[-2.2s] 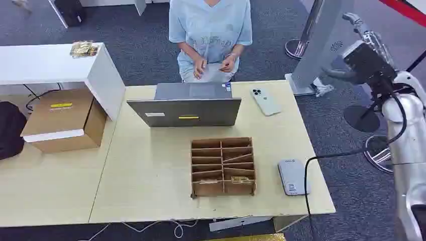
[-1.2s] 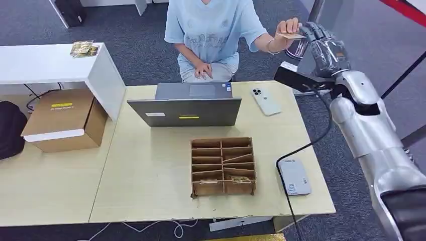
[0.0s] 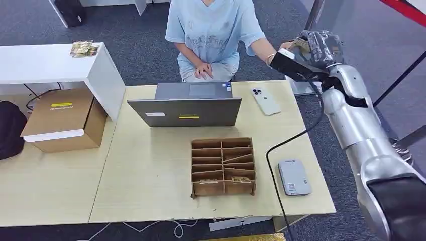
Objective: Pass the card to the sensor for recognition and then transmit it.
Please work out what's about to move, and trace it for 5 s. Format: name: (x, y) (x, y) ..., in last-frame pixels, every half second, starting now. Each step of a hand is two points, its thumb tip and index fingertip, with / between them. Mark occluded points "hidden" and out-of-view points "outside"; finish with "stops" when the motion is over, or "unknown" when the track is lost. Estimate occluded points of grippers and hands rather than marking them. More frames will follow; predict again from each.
gold printed card: (296, 48) (330, 73) (351, 128) (337, 164) (323, 170) (320, 168) (318, 166) (318, 168) (317, 168) (316, 167) (314, 169)
robot hand: (295, 54)/(291, 47) (331, 75)/(333, 67) (354, 126)/(362, 115) (339, 162)/(346, 149) (324, 168)/(330, 156) (321, 166)/(327, 155) (319, 164)/(325, 154) (318, 166)/(325, 156) (317, 165)/(324, 155) stops
human hand on the left: (211, 69)/(212, 77) (211, 69)/(212, 77) (211, 69)/(213, 78) (211, 70)/(213, 78) (210, 69)/(211, 78) (208, 69)/(206, 78) (206, 68)/(202, 78) (206, 68)/(202, 79) (206, 69)/(203, 79) (208, 68)/(207, 78) (208, 67)/(209, 77)
human hand on the right: (288, 53)/(289, 47) (243, 51)/(242, 43) (206, 57)/(202, 55) (201, 61)/(198, 64) (203, 62)/(200, 66) (205, 62)/(201, 69) (206, 62)/(202, 69) (205, 64)/(201, 69) (205, 65)/(201, 72) (203, 64)/(199, 72) (201, 63)/(196, 73)

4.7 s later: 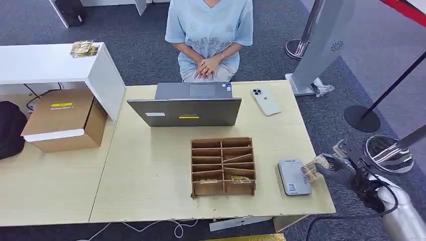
gold printed card: (315, 168) (314, 170) (312, 171) (309, 171) (307, 172) (305, 171) (304, 170) (306, 168) (311, 128) (315, 89) (283, 38)
robot hand: (316, 165)/(322, 155) (315, 168)/(321, 157) (312, 168)/(317, 158) (310, 169)/(314, 158) (307, 170)/(311, 159) (304, 168)/(310, 158) (303, 168)/(308, 156) (305, 166)/(310, 155) (310, 127)/(316, 115) (315, 88)/(323, 75) (285, 43)/(284, 27)

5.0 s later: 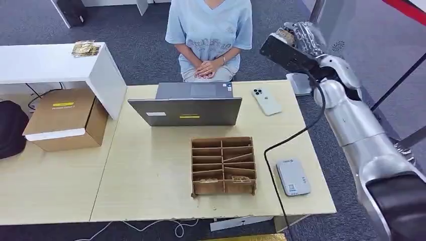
gold printed card: (283, 38) (236, 37) (220, 53) (221, 54) (222, 55) (223, 56) (225, 57) (228, 53) (200, 58) (199, 63) (202, 66)
robot hand: (285, 43)/(284, 27) (240, 42)/(235, 27) (224, 57)/(218, 43) (224, 58)/(217, 44) (225, 59)/(217, 45) (223, 63)/(217, 39) (226, 64)/(230, 29) (249, 54)/(271, 6) (309, 100)/(332, 52) (315, 156)/(347, 111) (296, 172)/(336, 135)
human hand on the left: (208, 67)/(210, 77) (208, 67)/(209, 77) (208, 67)/(209, 76) (208, 67)/(209, 76) (208, 67)/(210, 76) (208, 67)/(210, 76) (209, 67)/(210, 76) (211, 68)/(210, 76) (208, 69)/(209, 76) (204, 65)/(206, 75) (190, 67)/(187, 74)
human hand on the right: (202, 64)/(196, 72) (201, 64)/(195, 72) (220, 61)/(214, 67) (223, 59)/(218, 64) (224, 58)/(220, 63) (225, 59)/(221, 63) (228, 60)/(222, 63) (230, 59)/(223, 61) (205, 60)/(197, 63) (203, 63)/(195, 66) (202, 65)/(195, 68)

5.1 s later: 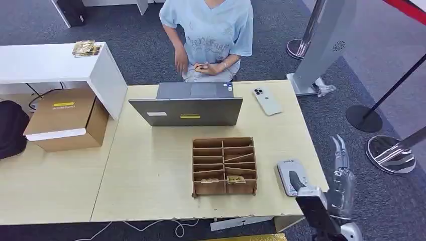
robot hand: (292, 173)/(333, 138) (285, 186)/(314, 151) (283, 191)/(307, 157) (277, 196)/(296, 158) (264, 203)/(274, 159) (259, 199)/(267, 156) (263, 197)/(270, 156) (269, 194)/(275, 154) (268, 189)/(272, 156) (268, 184)/(269, 165) (263, 185)/(264, 166)
human hand on the left: (186, 67)/(182, 73) (194, 63)/(190, 69) (206, 66)/(200, 75) (209, 65)/(202, 74) (210, 65)/(202, 74) (210, 65)/(202, 74) (210, 65)/(202, 74) (210, 65)/(202, 74) (212, 64)/(205, 73) (219, 61)/(215, 66) (221, 60)/(218, 65)

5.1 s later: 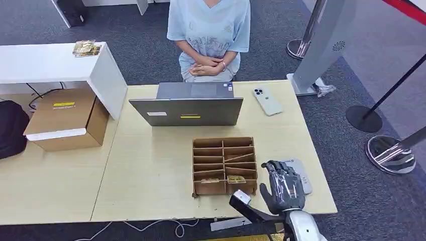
robot hand: (262, 185)/(262, 166) (252, 184)/(252, 164) (248, 183)/(247, 164) (245, 184)/(242, 166) (244, 180)/(243, 173) stops

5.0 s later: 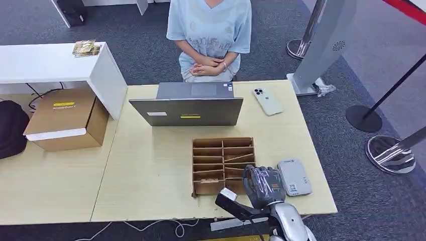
robot hand: (245, 179)/(245, 175) (244, 181)/(243, 170) (244, 181)/(242, 166) (242, 181)/(240, 168) (240, 182)/(238, 170) (237, 181)/(236, 175) (237, 180)/(236, 175) (237, 179)/(236, 174) (240, 180)/(239, 176) (243, 181)/(242, 176) (243, 182)/(242, 177)

